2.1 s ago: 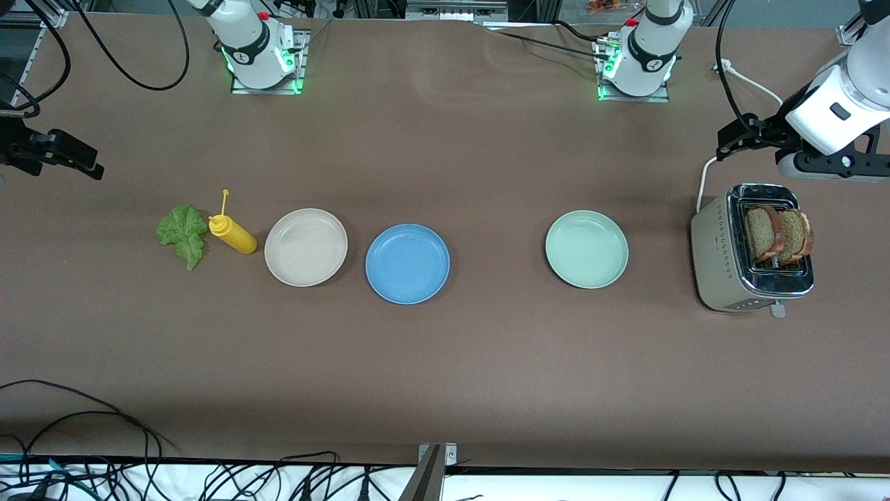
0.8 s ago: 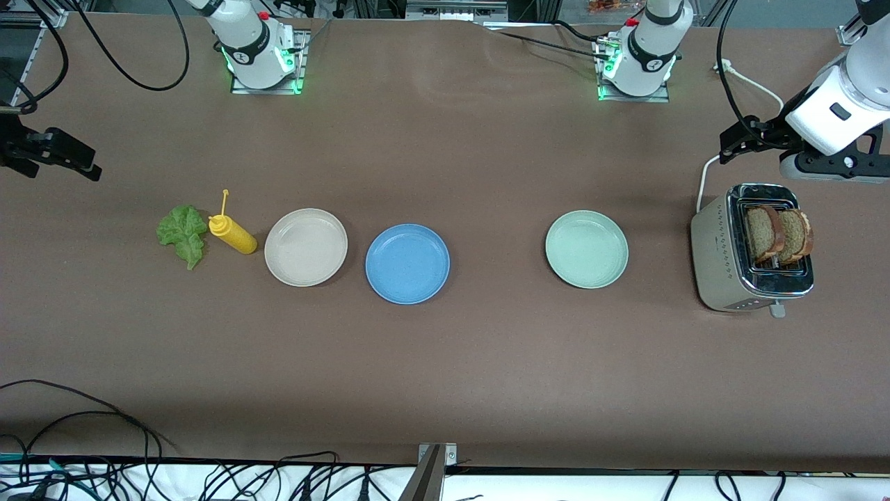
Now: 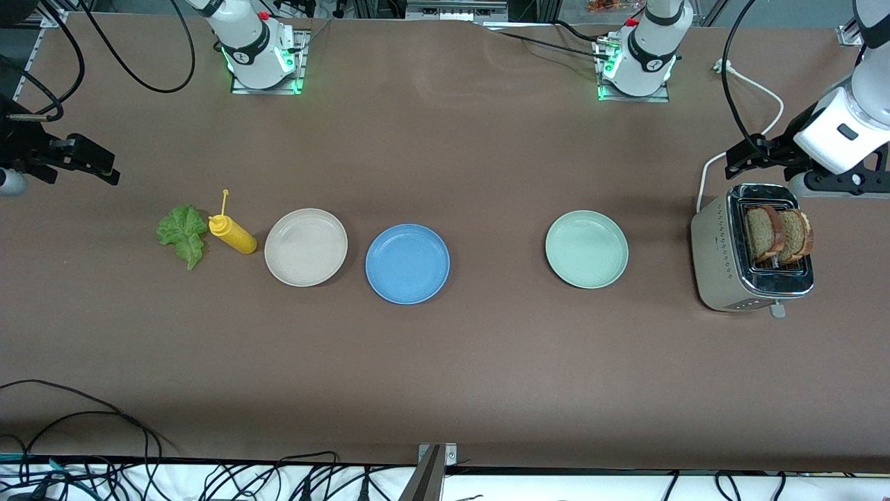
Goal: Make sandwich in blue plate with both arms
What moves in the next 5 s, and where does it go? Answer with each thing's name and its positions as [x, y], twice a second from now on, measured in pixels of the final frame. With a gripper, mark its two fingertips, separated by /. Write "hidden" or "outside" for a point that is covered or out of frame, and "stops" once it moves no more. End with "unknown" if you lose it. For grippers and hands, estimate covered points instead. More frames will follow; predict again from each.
robot's left gripper: [729, 173]/[783, 175] [739, 200]/[791, 200] [758, 219]/[809, 219] [769, 231]/[818, 230] [773, 240]/[820, 239] [766, 238]/[812, 237] [757, 233]/[799, 233] [766, 233]/[782, 233] [765, 233]/[782, 233] [764, 233]/[779, 233] [767, 233]/[772, 233]

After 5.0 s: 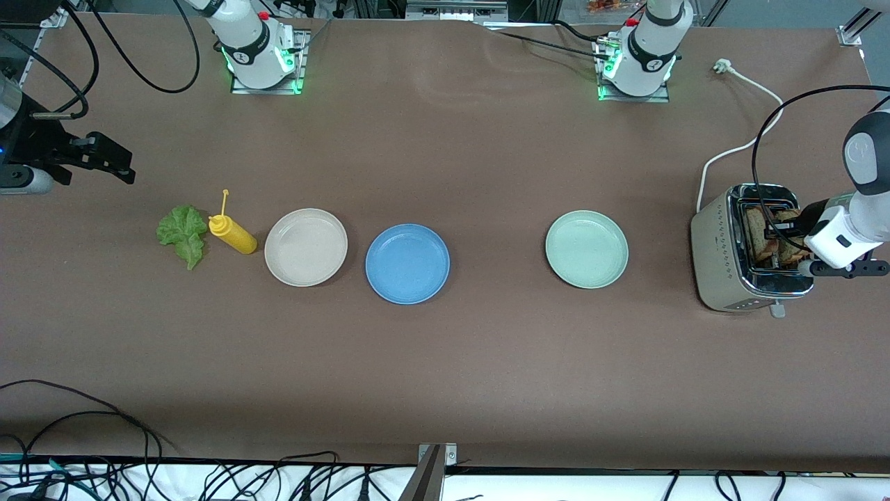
slice of brown bread: [761, 235] [768, 240] [784, 248] [762, 245] [663, 232] [563, 220] [489, 222] [432, 236] [408, 254] [400, 266] [401, 267]
robot's left gripper: [767, 233]/[772, 233] [778, 240]/[782, 240] [803, 242]/[807, 242] [784, 228]/[789, 229] [682, 217]/[686, 218] [575, 204]/[579, 205] [498, 219]/[501, 219] [440, 231]/[443, 231] [418, 248]/[421, 248] [409, 260]/[412, 260] [410, 261]/[412, 261]

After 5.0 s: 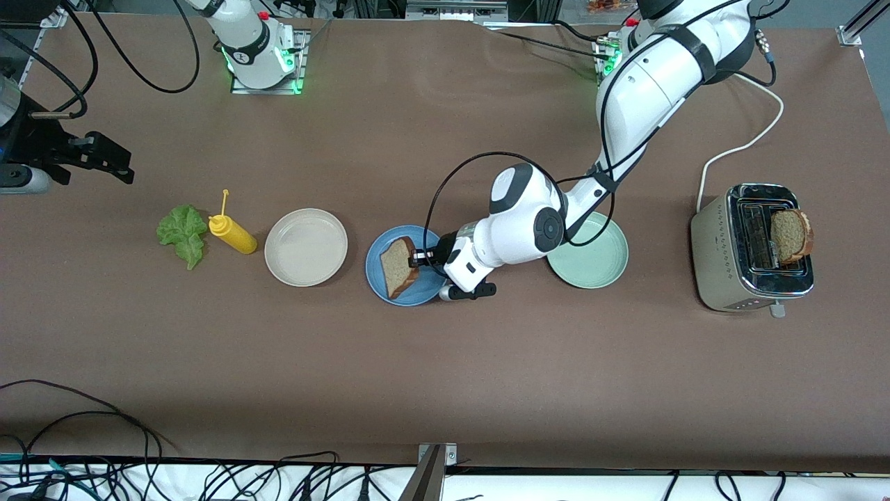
robot's left gripper: [410, 261]/[412, 261] [408, 263]/[429, 264] [413, 258]/[448, 264] [452, 238]/[491, 245] [530, 213]/[578, 216] [623, 182]/[678, 184] [688, 170]/[745, 177] [707, 169]/[764, 178] [706, 169]/[763, 177] [724, 167]/[783, 172] [725, 159]/[783, 164]
robot's right gripper: [70, 179]/[128, 179] [70, 179]/[128, 179] [70, 179]/[128, 178] [72, 186]/[130, 184] [121, 206]/[173, 202] [94, 213]/[145, 208] [99, 234]/[145, 228] [117, 240]/[157, 235] [138, 244]/[174, 239] [163, 244]/[187, 241] [175, 240]/[178, 240]

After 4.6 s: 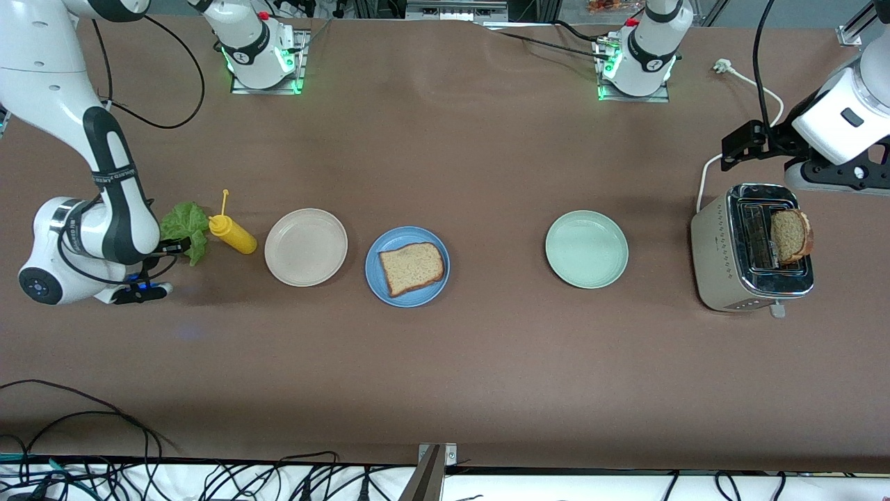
green lettuce leaf: [185, 231] [181, 228] [177, 226] [188, 214] [204, 204] [242, 201] [326, 215] [383, 233] [417, 251] stops
robot's right gripper: [168, 243]/[187, 240] [176, 240]/[177, 240] [164, 238]/[165, 238] [141, 222]/[141, 222] [140, 211]/[141, 211] [222, 206]/[222, 206] [304, 216]/[305, 216] [372, 247]/[373, 248] [401, 257]/[402, 257] [377, 265]/[399, 275] [307, 258]/[349, 266]

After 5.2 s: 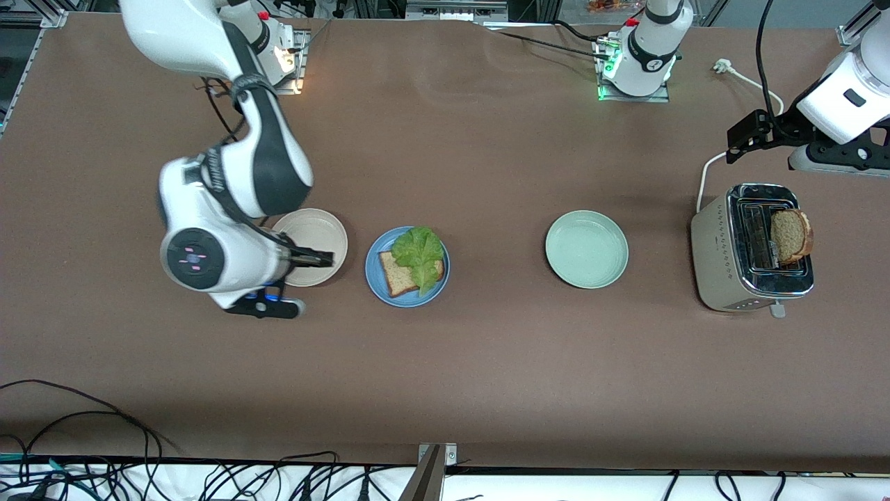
robot's right gripper: [278, 253]/[323, 258] [195, 241]/[241, 236] [146, 232]/[185, 217] [144, 225]/[169, 197] [177, 232]/[189, 198] [209, 238]/[215, 202] [223, 242]/[227, 206] [239, 242]/[241, 216] [240, 240]/[241, 231] [220, 246]/[221, 241] [217, 231]/[218, 226]

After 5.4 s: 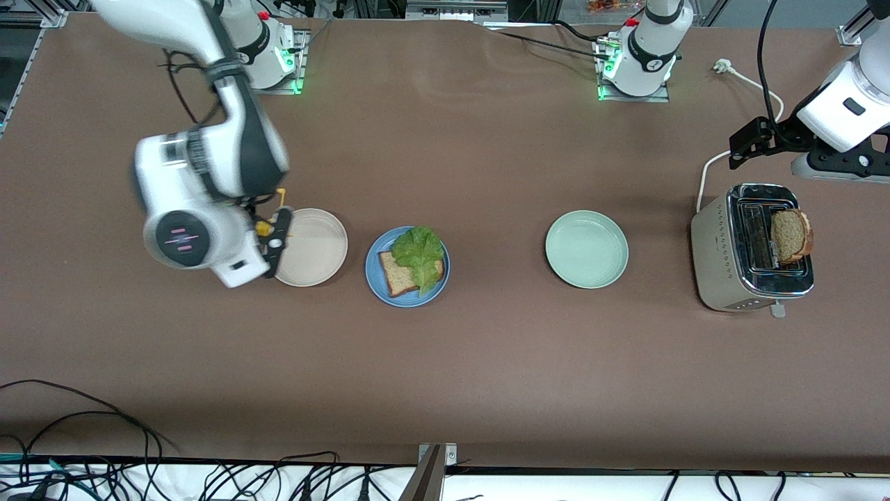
yellow mustard bottle: [260, 224] [264, 223] [297, 231] [306, 234] [286, 235] [265, 238] [241, 244] [224, 249] [224, 248] [230, 234] [237, 219]
robot's left gripper: [733, 164]/[790, 168] [733, 164]/[790, 169] [732, 164]/[790, 169] [732, 164]/[789, 169] [732, 164]/[789, 169] [732, 164]/[789, 169] [731, 168]/[788, 173] [742, 189]/[798, 191] [767, 225]/[820, 224] [792, 248]/[844, 248] [793, 257]/[841, 257]
robot's right gripper: [248, 227]/[249, 222] [277, 230]/[278, 224] [316, 235]/[316, 229] [320, 238]/[319, 232] [315, 240]/[315, 234] [266, 246]/[268, 239] [224, 252]/[225, 245] [222, 255]/[221, 249] [224, 254]/[222, 249] [234, 227]/[232, 223] [240, 220]/[237, 215]

